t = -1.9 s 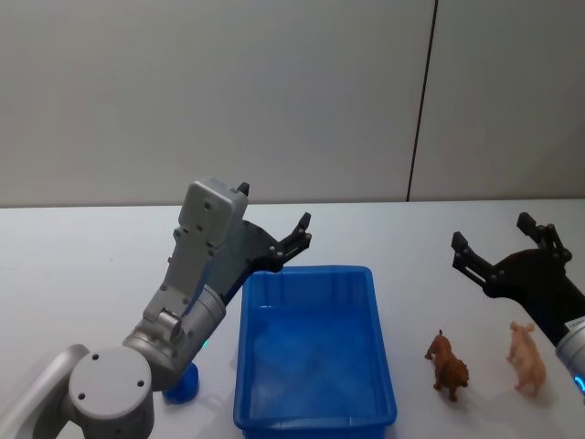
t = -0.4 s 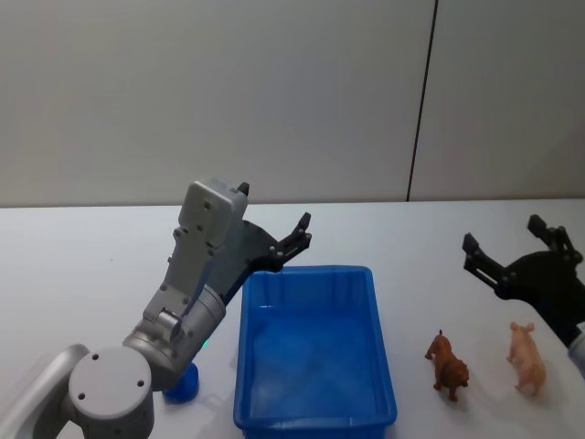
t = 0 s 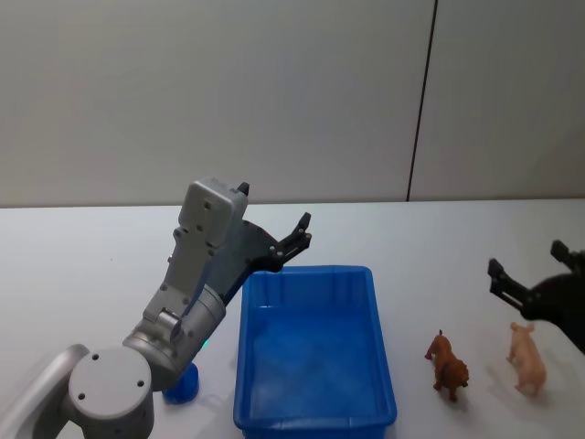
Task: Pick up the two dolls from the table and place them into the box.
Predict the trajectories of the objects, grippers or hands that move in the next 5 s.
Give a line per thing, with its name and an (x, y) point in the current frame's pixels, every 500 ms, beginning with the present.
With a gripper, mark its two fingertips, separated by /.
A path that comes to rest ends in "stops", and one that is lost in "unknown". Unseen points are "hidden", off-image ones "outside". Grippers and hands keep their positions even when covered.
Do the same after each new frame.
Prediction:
pink toy pig: (526, 359) (526, 359) (526, 359) (526, 359) (518, 344) (484, 317) (435, 286) (369, 285) (320, 352) (297, 395) (297, 395)
robot's right gripper: (493, 269)/(552, 251) (508, 328)/(562, 310) (508, 379)/(560, 361) (508, 389)/(548, 374) (511, 362)/(531, 354) (498, 329)/(518, 320) (447, 290)/(466, 279) (367, 305)/(384, 290) (311, 341)/(344, 306) (330, 337)/(373, 297) (386, 351)/(432, 316)

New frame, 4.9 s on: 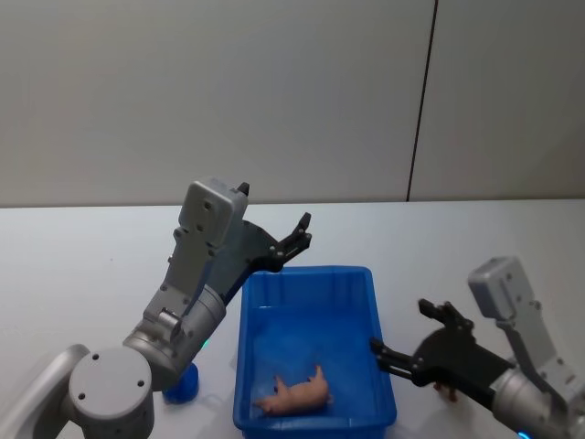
pink toy pig: (297, 395) (297, 395) (297, 395) (297, 395) (297, 395) (297, 395) (297, 395) (294, 394) (282, 390) stops
brown toy lion: (448, 366) (448, 366) (448, 366) (448, 366) (446, 356) (428, 321) (378, 316) (329, 364) (331, 390) stops
robot's left gripper: (246, 185)/(304, 214) (246, 185)/(304, 214) (246, 185)/(304, 214) (246, 185)/(304, 214) (246, 185)/(304, 214) (246, 185)/(304, 214) (246, 185)/(304, 214) (246, 185)/(304, 214) (246, 185)/(304, 214) (246, 185)/(304, 214) (209, 199)/(268, 228)
robot's right gripper: (375, 346)/(421, 310) (413, 365)/(460, 331) (427, 380)/(474, 349) (434, 387)/(471, 364) (445, 382)/(465, 370) (431, 341)/(451, 328) (373, 306)/(393, 289) (319, 319)/(349, 292) (319, 315)/(364, 278) (373, 308)/(419, 275) (397, 307)/(444, 274)

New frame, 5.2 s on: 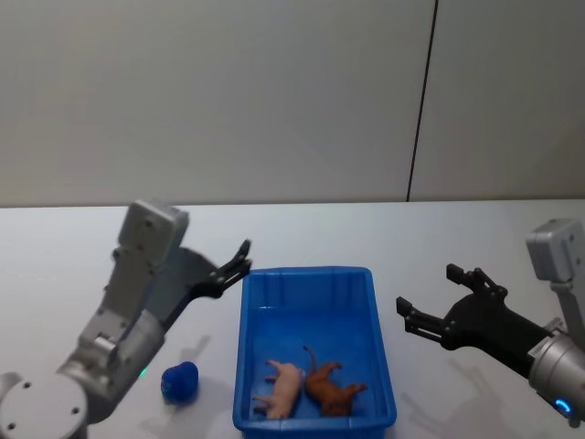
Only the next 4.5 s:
small blue toy: (180, 382) (180, 382) (180, 382) (180, 382) (180, 382) (178, 381) (188, 357) (208, 322) (265, 290) (344, 344)
robot's left gripper: (183, 215)/(242, 242) (151, 266)/(209, 291) (156, 315)/(209, 341) (158, 348)/(207, 373) (150, 359)/(199, 383) (165, 366)/(196, 384) (174, 364)/(198, 379) (201, 308)/(222, 321) (241, 254)/(273, 277) (256, 237)/(305, 272)

